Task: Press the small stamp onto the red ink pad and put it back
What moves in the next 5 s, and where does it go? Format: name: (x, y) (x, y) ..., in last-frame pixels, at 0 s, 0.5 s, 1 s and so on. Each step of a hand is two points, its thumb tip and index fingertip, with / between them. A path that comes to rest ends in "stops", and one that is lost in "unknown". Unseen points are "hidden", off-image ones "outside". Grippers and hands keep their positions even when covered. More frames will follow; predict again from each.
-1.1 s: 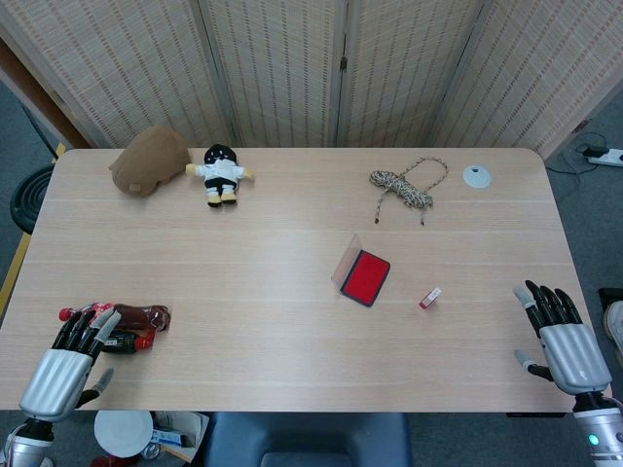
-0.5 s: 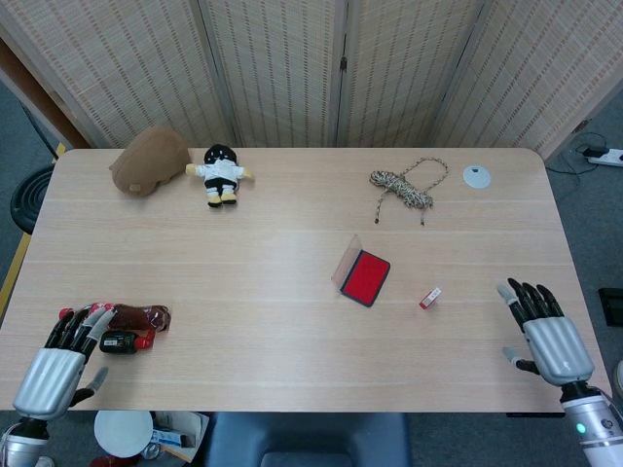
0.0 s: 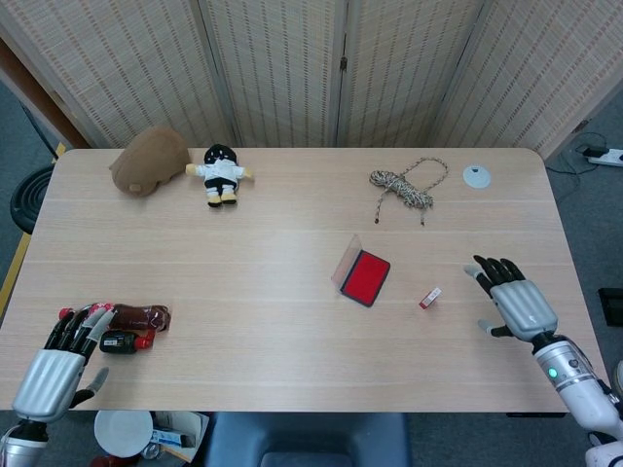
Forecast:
small white and red stamp: (430, 298) (430, 298) (430, 298) (430, 298) (431, 297) (427, 293) (409, 284) (380, 276) (367, 274) stops
left robot hand: (107, 370)/(113, 311) (104, 369)/(108, 312) (101, 368)/(104, 312) (102, 367)/(104, 311) (101, 367)/(104, 311) (101, 367)/(103, 311) (100, 368)/(102, 311) (95, 368)/(95, 310) (89, 368)/(86, 309) (84, 366)/(80, 309) (82, 365)/(76, 308)
right robot hand: (480, 322)/(466, 268) (456, 311)/(442, 277) (441, 306)/(425, 277) (439, 306)/(426, 283) (434, 304)/(426, 288) (428, 299)/(424, 287) (411, 290)/(407, 279) (382, 282)/(377, 270) (367, 280)/(363, 269) stops

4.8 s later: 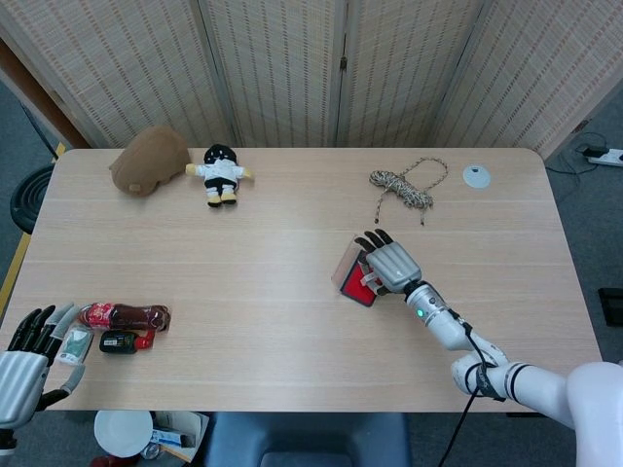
small white and red stamp: (371, 277) (370, 277) (378, 271) (421, 285) (423, 297) (423, 300) (425, 302) stops
left robot hand: (83, 366)/(78, 308) (80, 365)/(74, 307) (84, 365)/(79, 307) (92, 365)/(90, 307) (91, 365)/(89, 307) (89, 365)/(86, 307) (87, 365)/(84, 307) (86, 365)/(83, 306) (86, 363)/(82, 306) (92, 361)/(90, 305) (98, 363)/(99, 306)
right robot hand: (369, 282)/(365, 271) (367, 282)/(363, 271) (378, 276)/(374, 266) (423, 291)/(420, 280) (424, 303)/(421, 292) (424, 306)/(421, 295) (425, 307)/(422, 296) (429, 310)/(416, 281) (431, 308)/(412, 263) (490, 318)/(484, 260) (519, 338)/(518, 279)

